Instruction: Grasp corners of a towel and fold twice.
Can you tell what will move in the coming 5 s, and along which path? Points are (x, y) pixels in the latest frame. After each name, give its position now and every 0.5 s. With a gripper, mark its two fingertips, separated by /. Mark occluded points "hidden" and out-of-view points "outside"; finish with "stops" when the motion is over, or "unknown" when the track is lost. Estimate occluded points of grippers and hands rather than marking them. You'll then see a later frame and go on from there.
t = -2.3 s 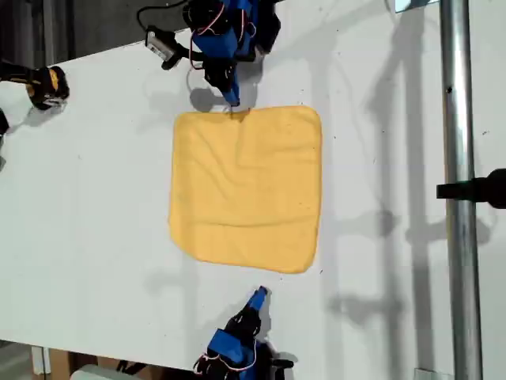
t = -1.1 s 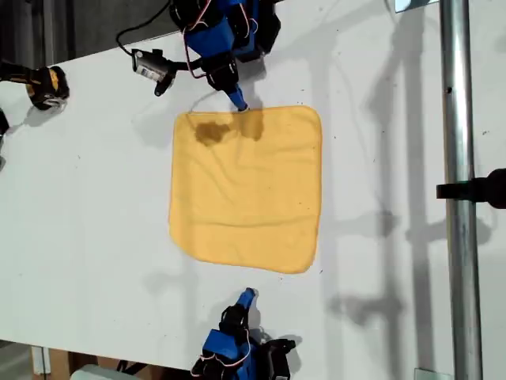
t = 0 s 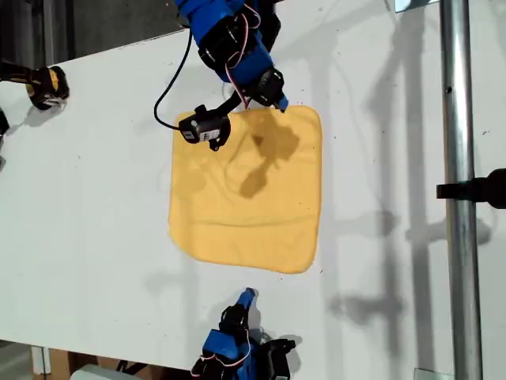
robot's left gripper: (251, 289)/(251, 289) (251, 289)/(251, 289) (251, 289)/(251, 289) (251, 289)/(251, 289) (251, 289)/(251, 289) (251, 289)/(251, 289) (251, 289)/(251, 289) (251, 289)/(251, 289) (247, 292)/(247, 292) (245, 288)/(245, 288) (266, 261)/(265, 261)
robot's right gripper: (279, 106)/(279, 106) (278, 104)/(291, 113) (276, 102)/(298, 116) (286, 108)/(309, 122) (289, 114)/(310, 128) (287, 114)/(306, 129) (289, 116)/(302, 126) (289, 119)/(290, 119) stops

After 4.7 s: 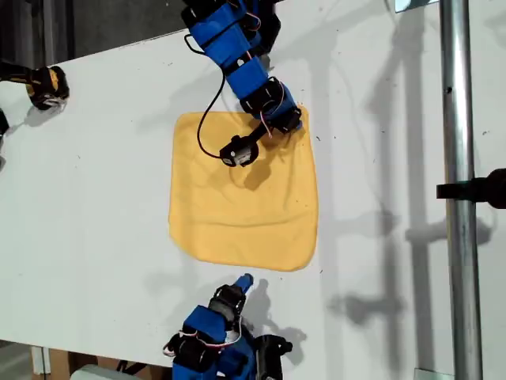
yellow towel: (244, 188) (244, 188) (244, 188) (244, 188) (244, 188) (242, 188) (240, 188) (242, 189) (244, 191) (235, 191) (222, 189)
robot's left gripper: (251, 274)/(251, 274) (274, 259)/(273, 259) (272, 264)/(250, 278) (280, 265)/(261, 280) (288, 263)/(271, 278) (293, 266)/(276, 280) (298, 261)/(298, 262) (297, 265)/(296, 265) (290, 280)/(289, 281) (270, 269)/(269, 269) (221, 256)/(221, 256)
robot's right gripper: (289, 122)/(289, 123) (289, 122)/(289, 123) (289, 122)/(289, 123) (289, 122)/(289, 123) (289, 122)/(289, 123) (289, 122)/(289, 122) (288, 122)/(289, 122) (288, 121)/(288, 121) (298, 123)/(299, 123) (265, 126)/(265, 126) (218, 123)/(218, 123)

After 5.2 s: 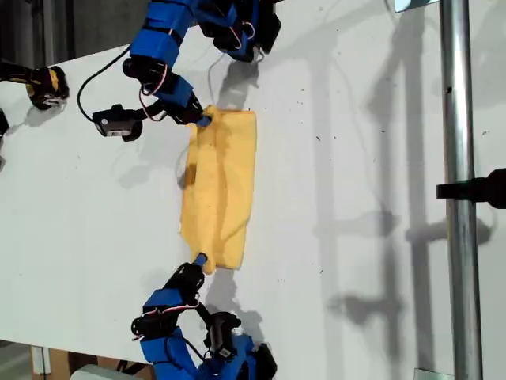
yellow towel: (218, 188) (203, 184) (198, 182) (202, 183) (209, 184) stops
robot's left gripper: (204, 252)/(203, 253) (174, 247)/(174, 247) (168, 245)/(168, 245) (188, 248)/(188, 248) (206, 251)/(206, 251) (214, 251)/(214, 252) (209, 257)/(205, 266) (198, 269)/(191, 286) (216, 283)/(212, 295) (240, 283)/(237, 287) (243, 283)/(240, 286)
robot's right gripper: (200, 117)/(200, 117) (169, 104)/(169, 104) (154, 104)/(154, 104) (189, 106)/(189, 107) (214, 105)/(214, 105) (222, 107)/(222, 108) (226, 97)/(228, 107) (217, 83)/(218, 101) (221, 72)/(217, 89) (234, 70)/(229, 89) (223, 78)/(219, 100)

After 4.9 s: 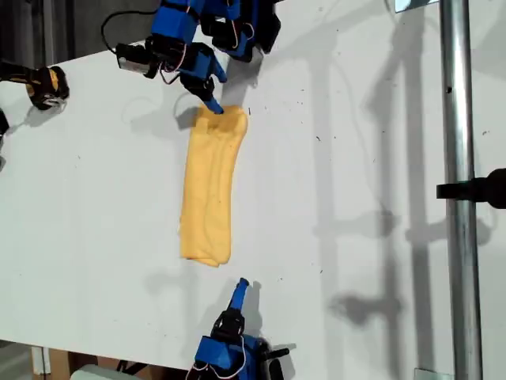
yellow towel: (211, 183) (210, 185) (210, 186) (210, 188) (211, 179) (216, 150) (212, 171) (211, 179) (209, 181) (204, 185) (204, 185)
robot's right gripper: (223, 76)/(220, 99) (218, 90)/(214, 111) (221, 103)/(218, 125) (216, 122)/(214, 133) (207, 113)/(207, 114) (215, 80)/(215, 81) (198, 132)/(198, 133) (189, 170)/(188, 171) (192, 189)/(192, 189) (179, 205)/(177, 215) (158, 201)/(157, 204)

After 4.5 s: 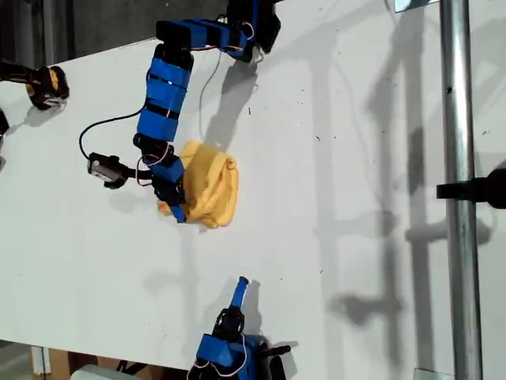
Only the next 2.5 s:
robot's right gripper: (178, 206)/(176, 218) (157, 199)/(156, 201) (195, 131)/(195, 131) (237, 96)/(237, 96) stops

